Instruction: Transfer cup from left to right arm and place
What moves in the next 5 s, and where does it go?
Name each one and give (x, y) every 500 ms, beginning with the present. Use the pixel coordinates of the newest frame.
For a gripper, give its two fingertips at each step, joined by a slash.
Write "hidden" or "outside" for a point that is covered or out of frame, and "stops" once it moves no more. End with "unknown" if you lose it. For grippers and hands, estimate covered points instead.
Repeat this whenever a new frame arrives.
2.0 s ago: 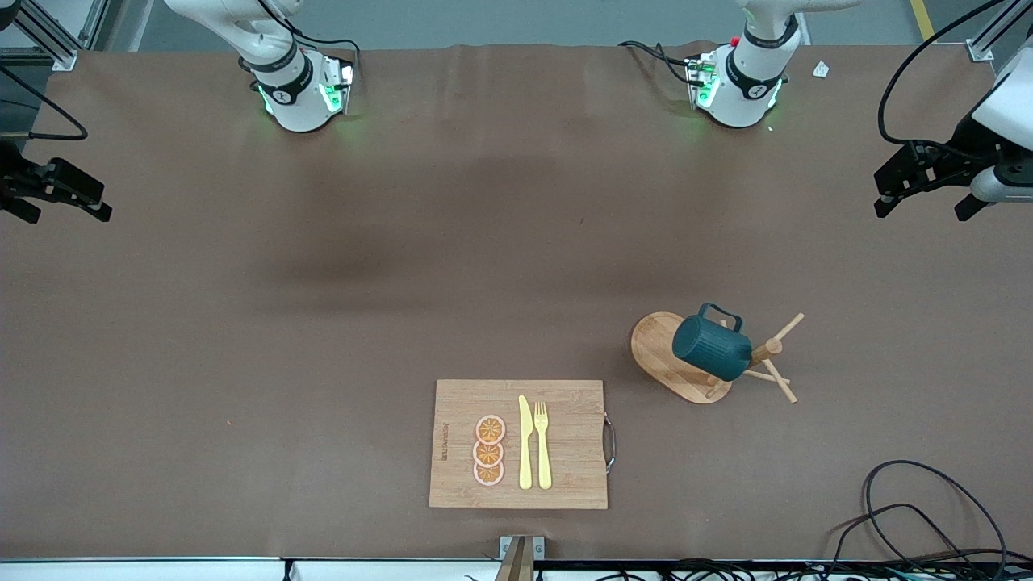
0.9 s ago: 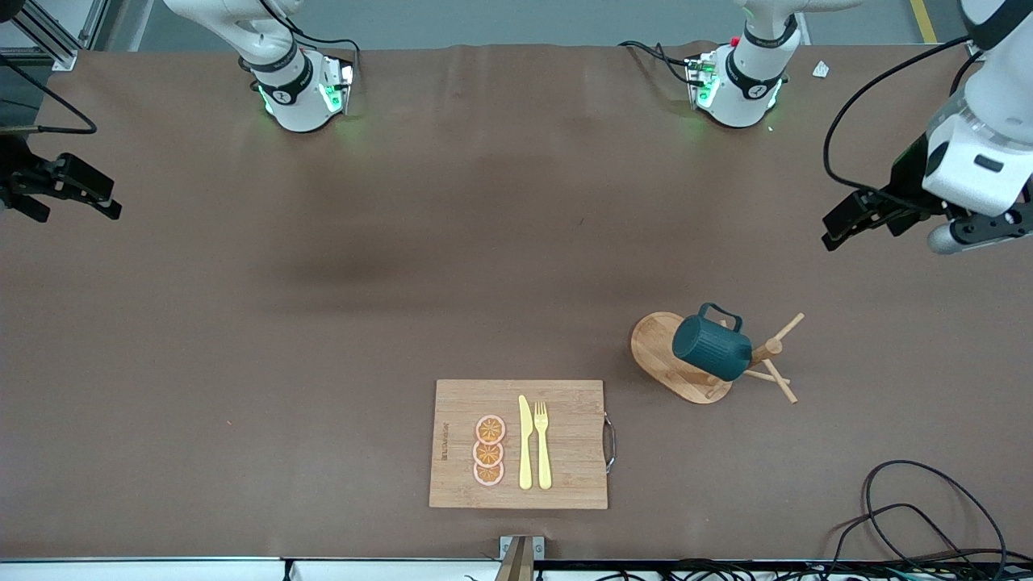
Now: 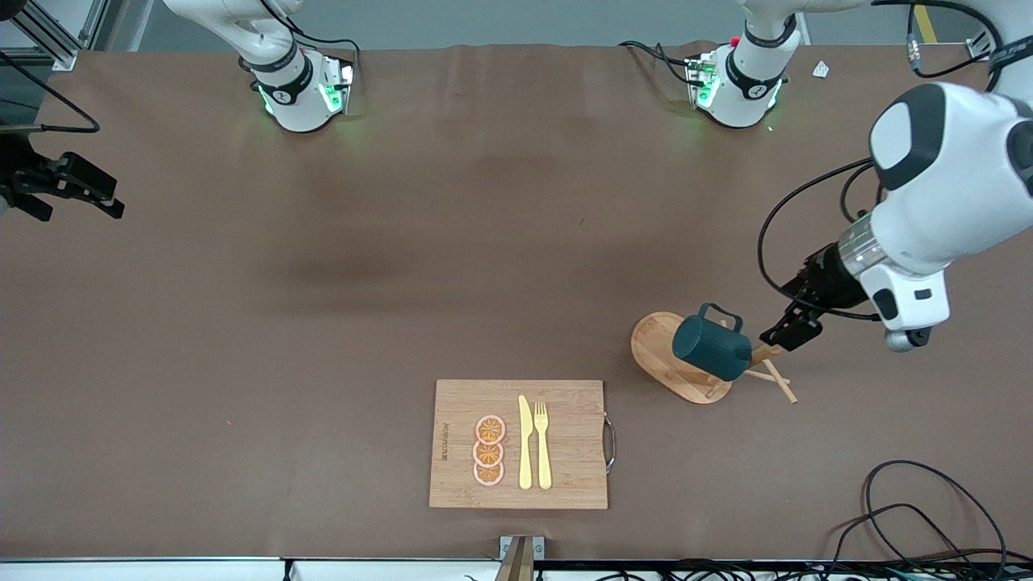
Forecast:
dark teal mug: (712, 345) (712, 345) (711, 348) (711, 352) (702, 353) (674, 343) (645, 320) (608, 290) (559, 267) (511, 252) (481, 248)
robot's left gripper: (766, 340)/(785, 295) (732, 367)/(744, 321) (711, 380)/(723, 336) (705, 383)/(716, 339) (700, 382)/(710, 343) (673, 372)/(681, 331) (645, 352)/(653, 310) (601, 315)/(621, 279) (533, 274)/(568, 249) (484, 258)/(524, 244) (459, 257)/(499, 250)

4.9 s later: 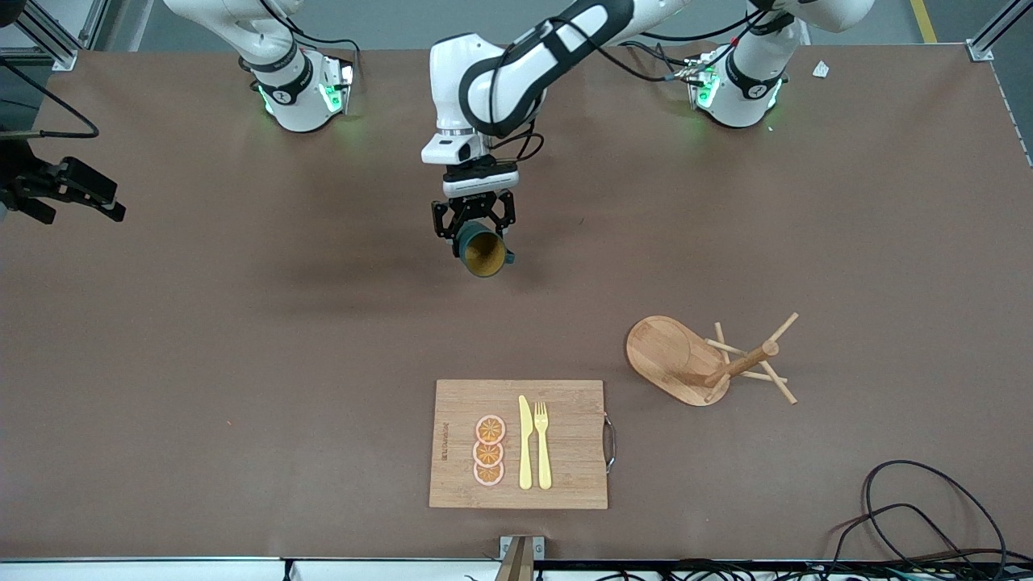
robot's left gripper: (459, 256)/(498, 248) (462, 254)/(499, 249) (456, 246)/(492, 243) (456, 243)/(491, 240) (450, 233)/(489, 226) (446, 212)/(484, 199) (453, 206)/(497, 188) (503, 240)/(555, 223) (549, 271)/(603, 257) (583, 278)/(638, 266) (660, 296)/(719, 288)
robot's right gripper: (55, 218)/(120, 215) (55, 218)/(120, 215) (56, 218)/(120, 215) (56, 217)/(121, 215) (56, 217)/(121, 215) (59, 218)/(123, 215) (93, 213)/(155, 210) (173, 197)/(230, 198) (284, 167)/(336, 171) (364, 195)/(411, 199) (405, 210)/(449, 213)

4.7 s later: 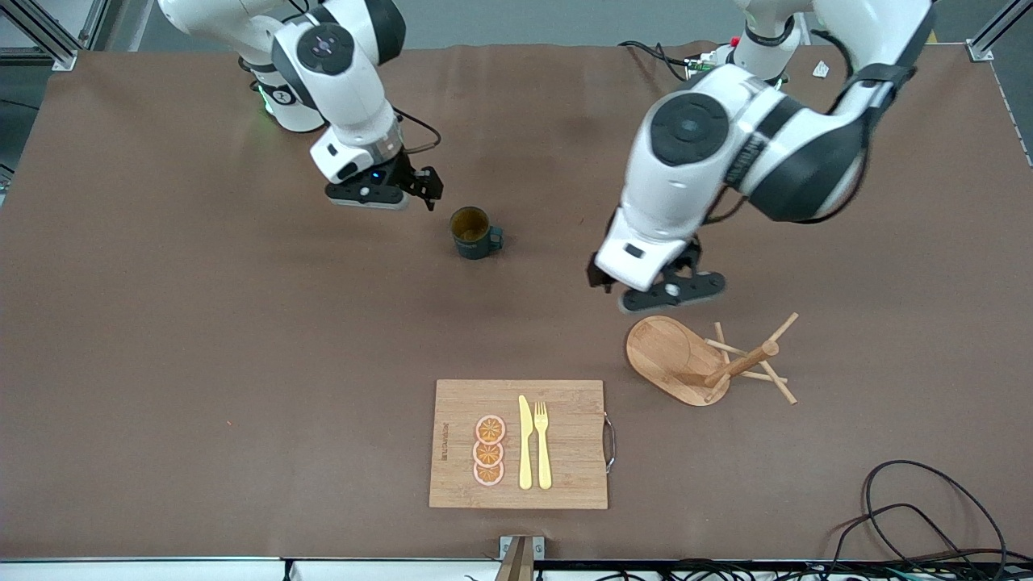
dark teal mug: (473, 234) (473, 234) (473, 234) (473, 234) (472, 234) (465, 233) (458, 233) (396, 247) (337, 259) (295, 262) (251, 263)
robot's left gripper: (607, 286)/(663, 275) (683, 293)/(744, 287) (775, 264)/(842, 267) (848, 228)/(920, 231) (879, 198)/(953, 199) (871, 208)/(943, 209) (880, 212)/(953, 212) (880, 215)/(953, 216) (877, 220)/(950, 221) (876, 230)/(948, 230) (876, 229)/(949, 230)
robot's right gripper: (383, 202)/(429, 206) (413, 214)/(456, 216) (426, 220)/(467, 222) (433, 226)/(464, 227) (444, 229)/(455, 230) (450, 229)/(451, 230) (441, 227)/(443, 227) (383, 239)/(385, 239) (291, 259)/(293, 259) (264, 263)/(266, 263) (222, 264)/(224, 264)

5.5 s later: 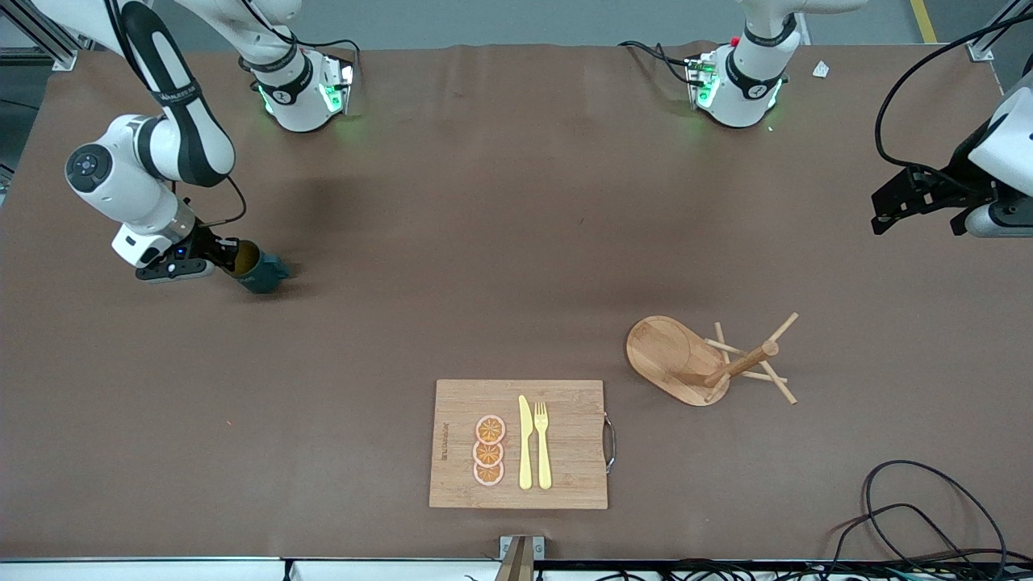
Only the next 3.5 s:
robot's right gripper: (227, 267)/(229, 267) (225, 268)/(231, 267) (204, 267)/(238, 262) (183, 266)/(225, 259) (103, 269)/(153, 262) (38, 226)/(101, 219) (42, 224)/(108, 222) (32, 224)/(99, 223)

